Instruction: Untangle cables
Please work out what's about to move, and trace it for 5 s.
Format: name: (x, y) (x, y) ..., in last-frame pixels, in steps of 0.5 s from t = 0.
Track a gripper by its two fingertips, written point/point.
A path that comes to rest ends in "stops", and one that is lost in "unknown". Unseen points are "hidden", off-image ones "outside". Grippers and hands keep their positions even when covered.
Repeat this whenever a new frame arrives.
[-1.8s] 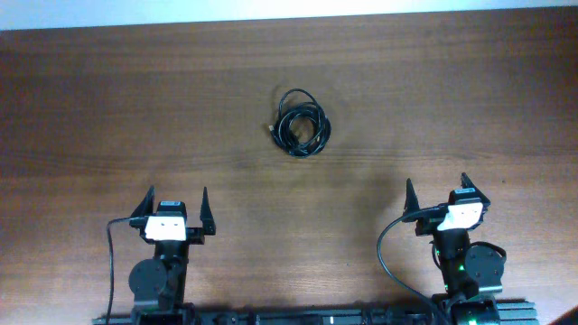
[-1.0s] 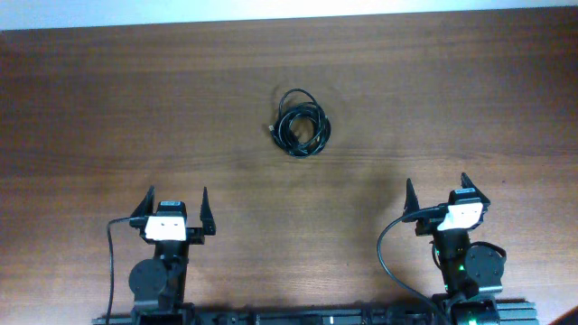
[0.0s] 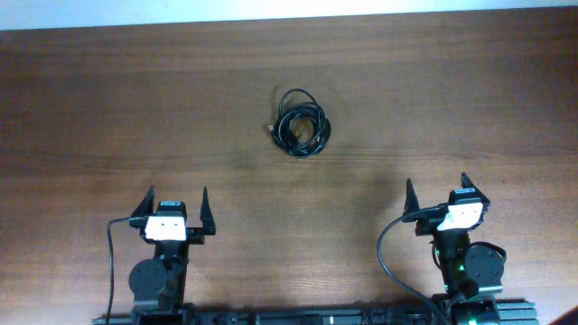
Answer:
black cable with gold plug: (301, 124) (301, 124) (301, 124) (301, 124) (301, 124) (301, 124) (302, 124) (298, 122) (289, 117) (302, 116) (317, 117)
thin black cable: (302, 130) (302, 130) (302, 130) (302, 130) (302, 130) (302, 130) (304, 131) (303, 135) (298, 143) (299, 146) (301, 148)
black cable with large plugs: (301, 132) (301, 132) (301, 132) (301, 132) (301, 132) (301, 132) (303, 132) (302, 139) (298, 149) (295, 151) (294, 152)
robot's left gripper: (154, 189)/(203, 189) (157, 179)/(208, 184) (148, 134)/(209, 155) (218, 106)/(256, 112) (261, 114)/(297, 120) (276, 110)/(301, 118) (285, 120)/(295, 123) (303, 113)/(303, 113) (277, 97)/(277, 97) (233, 93)/(233, 93) (311, 108)/(311, 108)
robot's right gripper: (410, 180)/(459, 175) (410, 180)/(459, 175) (411, 180)/(460, 175) (411, 179)/(460, 175) (411, 179)/(460, 175) (372, 204)/(403, 180) (407, 210)/(456, 185) (387, 210)/(421, 202) (378, 178)/(405, 197) (368, 180)/(394, 201) (351, 152)/(374, 162)

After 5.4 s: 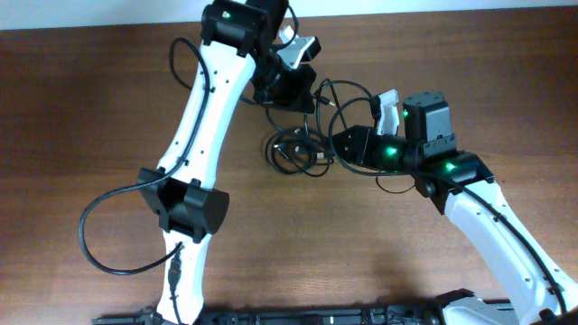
black cable with gold plug: (315, 117) (303, 114) (302, 114) (302, 114) (300, 108) (293, 78) (275, 83) (294, 125) (297, 129) (300, 133) (307, 130)
thin black cable: (302, 149) (301, 147) (302, 148) (304, 148) (314, 148) (346, 147) (333, 158) (347, 159) (346, 166) (344, 173) (342, 178)
black cable with large plugs: (294, 152) (294, 151) (295, 151) (296, 151) (298, 151) (302, 149) (298, 151) (308, 152) (314, 155) (320, 158) (326, 161)
robot's left gripper: (312, 110)/(312, 110) (287, 107)/(287, 107) (294, 109)/(294, 109) (285, 104)/(285, 104) (279, 103)/(279, 103) (251, 37)/(251, 37) (229, 22)/(229, 21) (257, 48)/(270, 45) (238, 88)/(276, 85) (235, 96)/(279, 92) (230, 95)/(275, 91)
robot's right gripper: (329, 142)/(339, 145) (317, 124)/(352, 125) (293, 120)/(320, 116) (295, 117)/(318, 114) (317, 109)/(317, 109) (392, 115)/(392, 115) (357, 135)/(365, 139) (297, 122)/(313, 121) (337, 138)/(368, 144) (337, 167)/(352, 169) (342, 135)/(343, 135)

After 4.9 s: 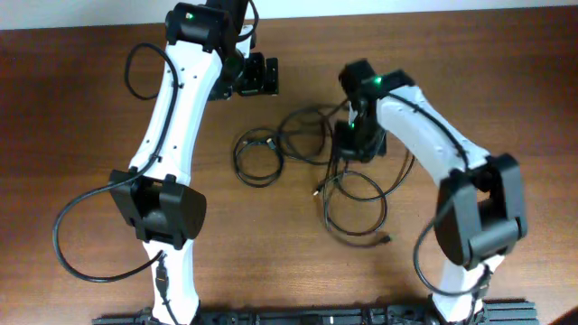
black cable with gold plug: (303, 135) (324, 108) (316, 110) (293, 126) (293, 127) (280, 111) (213, 37) (149, 64) (86, 90) (84, 86) (89, 68)
robot's left gripper: (230, 96)/(275, 91) (230, 95)/(275, 90) (263, 60)/(275, 51) (262, 48)/(278, 72) (273, 67)/(277, 77) (266, 47)/(266, 47) outside (24, 32)/(24, 32) (52, 84)/(72, 59) (100, 135)/(117, 116) (103, 78)/(112, 64)
robot's right gripper: (345, 161)/(346, 161) (397, 44)/(397, 44) (396, 66)/(396, 66) (303, 58)/(303, 58) (299, 56)/(299, 56) (315, 64)/(340, 67) (332, 89)/(369, 95) (340, 115)/(379, 121) (342, 122)/(382, 129) stops

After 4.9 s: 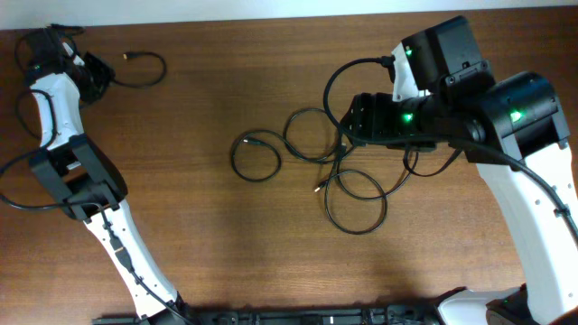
thin black cable: (338, 172) (338, 172) (338, 172) (338, 172) (338, 171) (335, 149) (295, 74) (144, 82) (72, 100) (79, 127) (76, 129)
black cable with large plugs: (328, 160) (328, 160) (328, 160) (328, 160) (328, 160) (328, 152) (330, 119) stops
robot's left gripper: (112, 83)/(116, 75) (121, 57)/(133, 27) (278, 102)/(314, 105) (319, 137)/(353, 139) (329, 147)/(349, 150) (341, 128)/(341, 128) outside outside (3, 68)/(3, 68) (48, 126)/(48, 126) (62, 130)/(62, 129)
robot's right gripper: (343, 125)/(383, 130) (345, 116)/(385, 121) (427, 108)/(475, 130) stops

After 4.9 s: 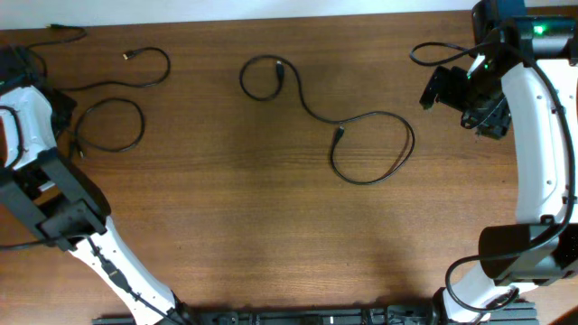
thin black cable: (77, 128) (74, 131) (71, 134) (68, 137) stops
black cable with large plugs: (330, 119) (330, 119) (330, 119) (330, 119) (330, 119) (330, 119) (330, 119) (330, 121) (345, 131) (345, 135) (345, 139)
robot's left gripper: (59, 128)/(59, 128) (65, 119)/(68, 117) (71, 130)/(79, 125) (67, 148)/(84, 139) (93, 69)/(113, 43) (260, 53)/(300, 62) (268, 81)/(293, 90) (276, 95)/(276, 95) (327, 113)/(327, 113) (337, 124)/(359, 131) (324, 119)/(357, 134)

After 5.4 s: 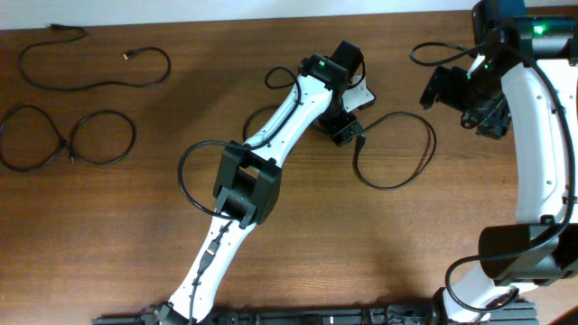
black cable with gold plug: (90, 67) (90, 67) (90, 67) (90, 67) (90, 67) (90, 67) (90, 68) (90, 69) (79, 77) (69, 89) (65, 101)
black cable with large plugs: (345, 143) (336, 135) (287, 93) (237, 97) (141, 105) (104, 113) (81, 120) (59, 128) (47, 113) (42, 115) (45, 131)
robot's left gripper: (329, 116)/(349, 141) (332, 128)/(332, 128) (273, 73)/(273, 73) (208, 64)/(208, 64) (101, 23)/(101, 23) outside outside outside outside outside outside

